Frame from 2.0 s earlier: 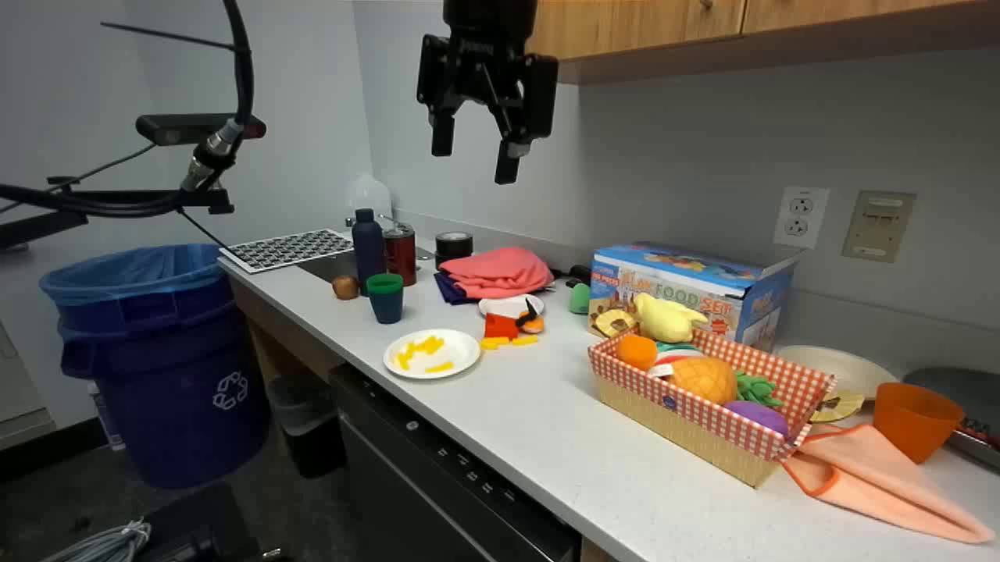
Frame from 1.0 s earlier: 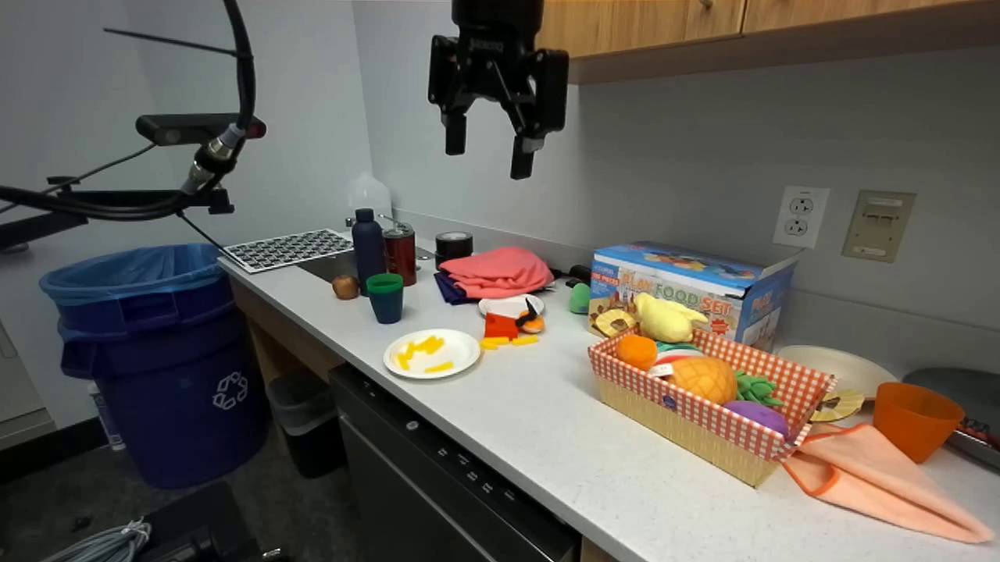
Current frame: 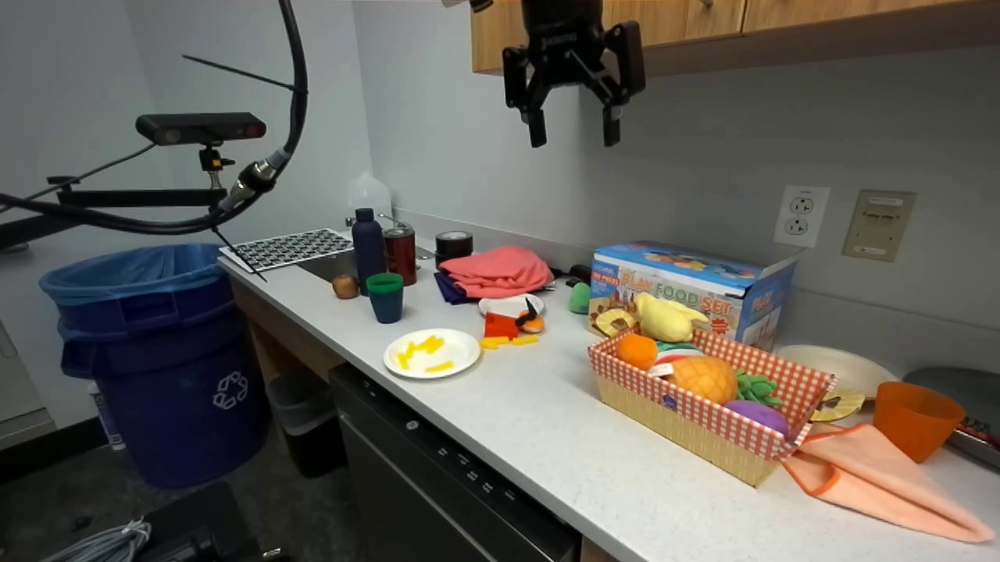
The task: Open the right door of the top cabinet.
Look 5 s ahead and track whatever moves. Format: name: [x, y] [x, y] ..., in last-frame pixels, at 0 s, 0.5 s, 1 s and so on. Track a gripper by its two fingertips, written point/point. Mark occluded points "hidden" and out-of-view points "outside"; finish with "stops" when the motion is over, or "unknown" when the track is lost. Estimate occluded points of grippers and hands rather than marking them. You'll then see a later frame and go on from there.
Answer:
wooden cabinet door: [844, 11] [844, 11] [844, 11] [844, 11] [844, 11] [844, 11] [844, 11] [844, 11] [844, 11] [844, 11] [816, 7]
black robot gripper: [539, 144]/[611, 144] [538, 92]/[615, 75] outside outside [556, 5]/[630, 0] outside outside outside outside outside outside

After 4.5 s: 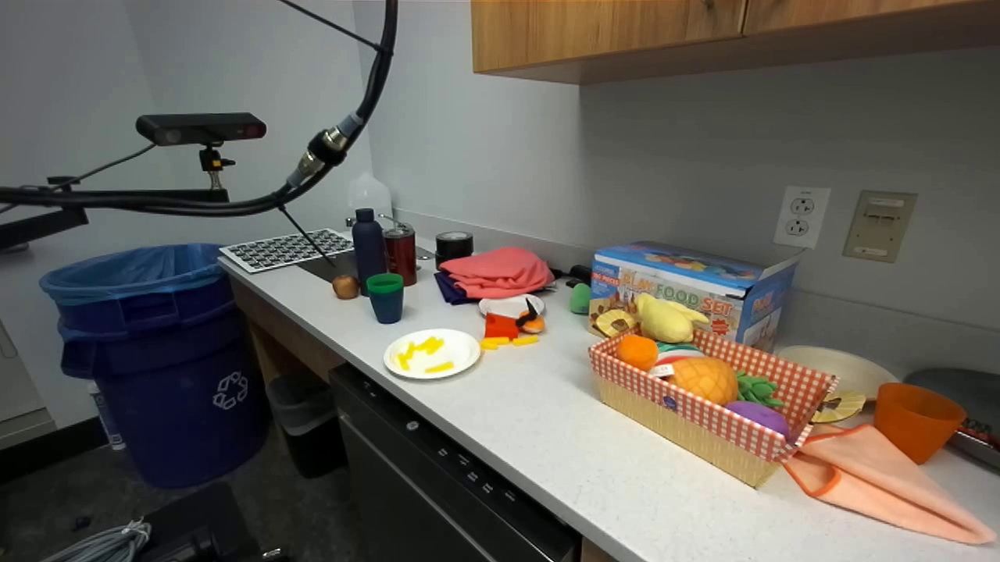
wooden cabinet door: [844, 11] [814, 7] [784, 3] hidden hidden hidden hidden hidden hidden hidden hidden

